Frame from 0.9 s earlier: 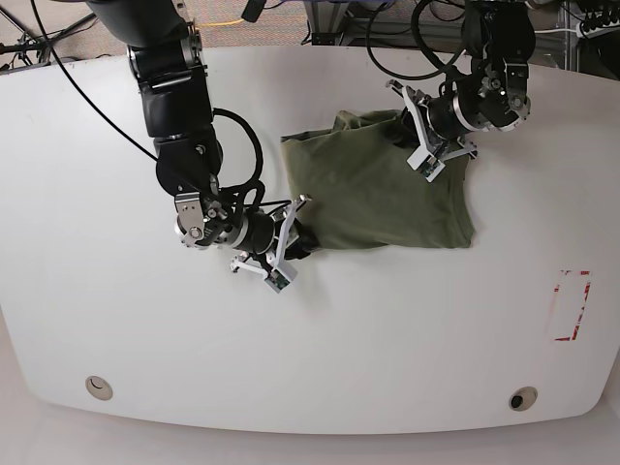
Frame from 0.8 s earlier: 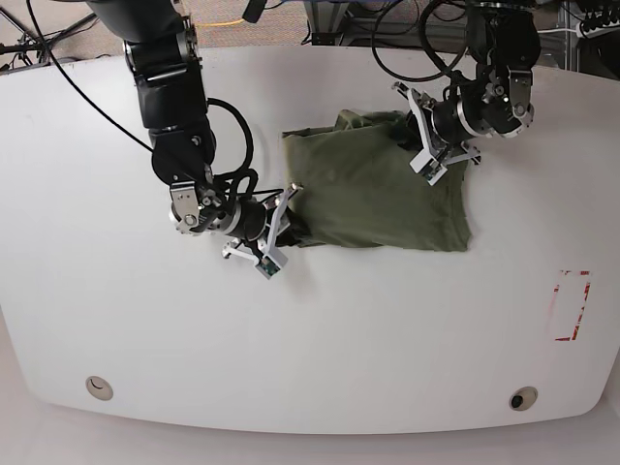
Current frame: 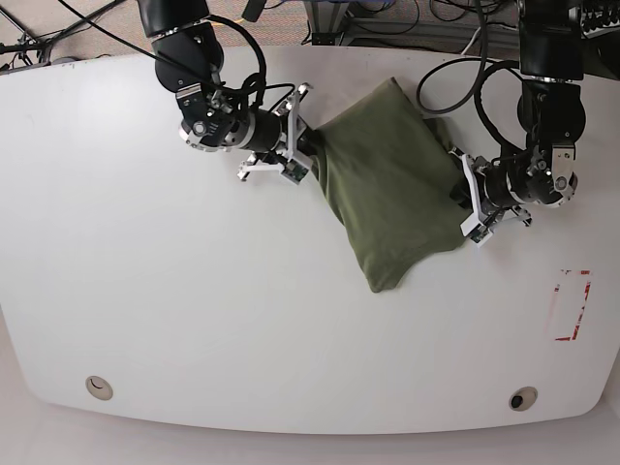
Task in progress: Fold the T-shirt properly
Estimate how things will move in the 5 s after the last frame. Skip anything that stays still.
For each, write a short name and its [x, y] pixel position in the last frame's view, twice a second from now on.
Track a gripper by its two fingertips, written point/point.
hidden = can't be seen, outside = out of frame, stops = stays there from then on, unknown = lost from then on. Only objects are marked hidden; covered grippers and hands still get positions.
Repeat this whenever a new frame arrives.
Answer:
olive green T-shirt: [395, 184] [418, 191] [420, 195] [448, 195] [530, 194] [598, 178] [608, 176] stops
robot's left gripper: [457, 211]/[453, 207] [456, 242]/[449, 235] [434, 233]/[405, 228] [436, 206]/[401, 205] [537, 200]/[506, 188] outside/[605, 170] [599, 237]/[569, 227] [519, 173]/[486, 164] [485, 43]/[451, 32] outside [445, 0]/outside
robot's right gripper: [323, 142]/[318, 149] [372, 135]/[367, 142] [311, 170]/[305, 176] [261, 196]/[253, 201] [231, 201]/[223, 206] [225, 198]/[217, 202] [225, 212]/[217, 217] [200, 167]/[191, 170] [194, 55]/[185, 56] outside outside

